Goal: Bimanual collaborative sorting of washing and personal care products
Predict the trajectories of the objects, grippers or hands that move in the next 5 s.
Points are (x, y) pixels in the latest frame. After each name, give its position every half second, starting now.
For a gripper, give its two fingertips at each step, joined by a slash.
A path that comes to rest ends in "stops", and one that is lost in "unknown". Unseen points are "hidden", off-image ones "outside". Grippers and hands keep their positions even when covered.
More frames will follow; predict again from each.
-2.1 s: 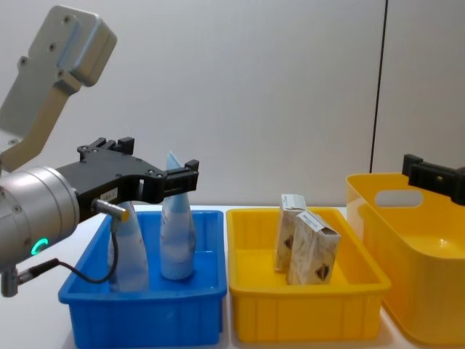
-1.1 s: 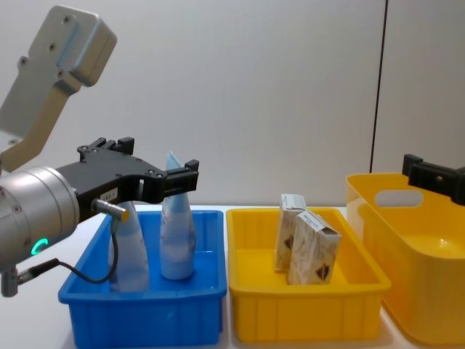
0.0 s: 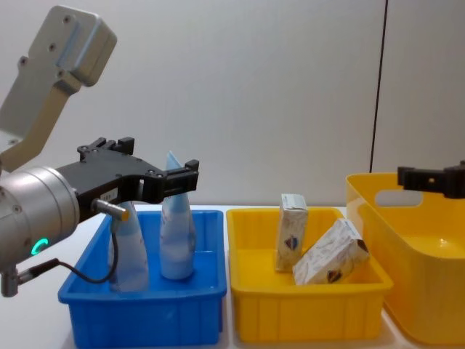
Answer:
white patterned soap box: (291, 233) (291, 233) (291, 233) (291, 233) (291, 233) (291, 233) (291, 233) (291, 233) (290, 233) (287, 229) (285, 212)
right gripper: (400, 177)/(462, 169) (355, 172)/(398, 168) (322, 171)/(356, 166) (301, 180)/(338, 174) (280, 189)/(319, 182) (269, 199)/(308, 192) (265, 206)/(307, 199) (266, 212)/(308, 205) (271, 215)/(303, 209) (275, 212)/(296, 207) (276, 197)/(296, 193)

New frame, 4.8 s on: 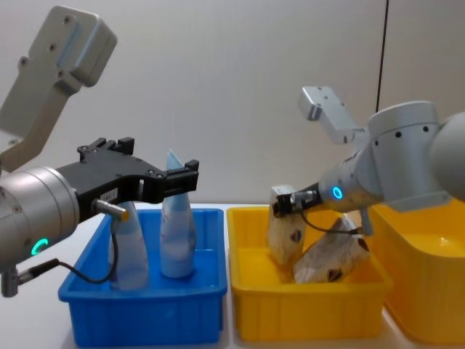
white patterned soap box: (286, 225) (290, 180) (327, 132) (396, 125) (452, 154) hidden hidden hidden hidden hidden hidden
left gripper: (129, 146)/(193, 173) (129, 146)/(193, 173) (129, 146)/(193, 173) (129, 146)/(193, 173) (129, 146)/(193, 173) (129, 146)/(193, 173) (125, 148)/(190, 174) (106, 156)/(172, 180) (87, 163)/(154, 186) (78, 176)/(145, 197) (86, 195)/(150, 213)
right gripper: (275, 209)/(296, 204) (282, 168)/(302, 165) (319, 121)/(338, 119) (387, 111)/(407, 110) (446, 136)/(462, 133) outside outside outside outside (463, 161)/(464, 159) (463, 161)/(464, 159)

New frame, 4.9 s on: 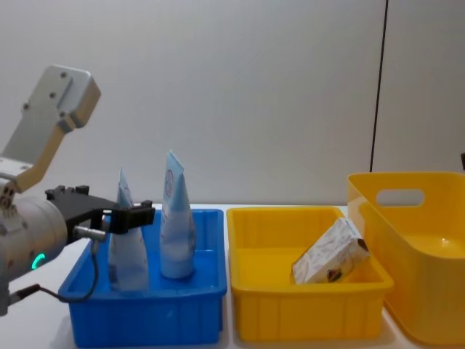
light blue and white tube: (128, 238) (128, 238) (128, 238) (127, 238) (126, 236) (124, 235) (115, 229) (101, 212) (102, 173) (104, 135) (132, 85)
light blue and white tube: (177, 222) (177, 222) (177, 222) (177, 222) (177, 222) (177, 222) (176, 222) (168, 223) stops
blue plastic bin: (147, 280) (147, 280) (147, 280) (147, 280) (147, 280) (147, 280) (145, 280) (131, 280) stops
left gripper: (84, 193)/(149, 212) (92, 204)/(155, 221) (99, 207)/(155, 223) (109, 210)/(147, 222) (116, 214)/(138, 220) (117, 213)/(137, 218) (113, 204)/(131, 209) (101, 182)/(119, 187) (98, 143)/(115, 146) (94, 105)/(110, 105) (108, 43)/(124, 41)

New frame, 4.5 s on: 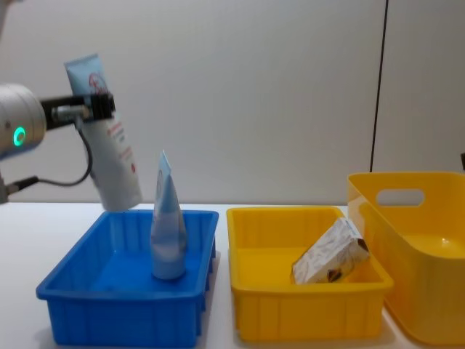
light blue and white tube: (104, 135) (132, 85) (169, 54) (212, 54) (226, 62) (229, 65) (230, 66) (227, 67) (225, 68) (223, 69) (218, 71)
left gripper: (94, 105)/(110, 105) (108, 43)/(124, 41) (135, 5)/(151, 1) (176, 4)/(192, 1) (189, 12)/(205, 7) (190, 14)/(206, 10) (190, 15)/(206, 11) (188, 16)/(204, 12) (185, 18)/(201, 13) stops
right gripper: (463, 161)/(464, 159) (462, 161)/(464, 158) (447, 156)/(461, 149) (408, 147)/(445, 132) (364, 152)/(399, 128) (328, 162)/(359, 120) (292, 157)/(319, 106) (267, 138)/(292, 85) (252, 124)/(279, 72) (232, 125)/(262, 75) (218, 127)/(251, 78)

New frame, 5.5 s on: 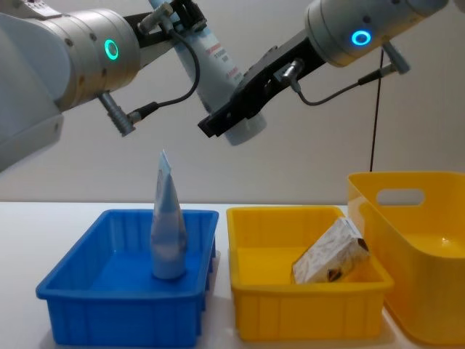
light blue and white tube: (214, 73) (212, 75) (212, 76) (211, 78) (225, 77) (238, 76) (276, 74) (351, 70) (416, 75) (435, 105) (441, 118)
left gripper: (182, 21)/(198, 17) (182, 21)/(198, 17) (182, 21)/(198, 17) (180, 22)/(199, 17) (175, 29)/(208, 11) (169, 36)/(216, 6) (166, 40)/(222, 2) stops
right gripper: (203, 129)/(240, 81) (204, 126)/(228, 97) (205, 124)/(226, 100) (206, 124)/(226, 100) (221, 118)/(240, 96) (237, 112)/(255, 91) (276, 107)/(293, 87) (351, 100)/(367, 81) (419, 103)/(433, 84) (446, 134)/(459, 112) (455, 148)/(464, 124)

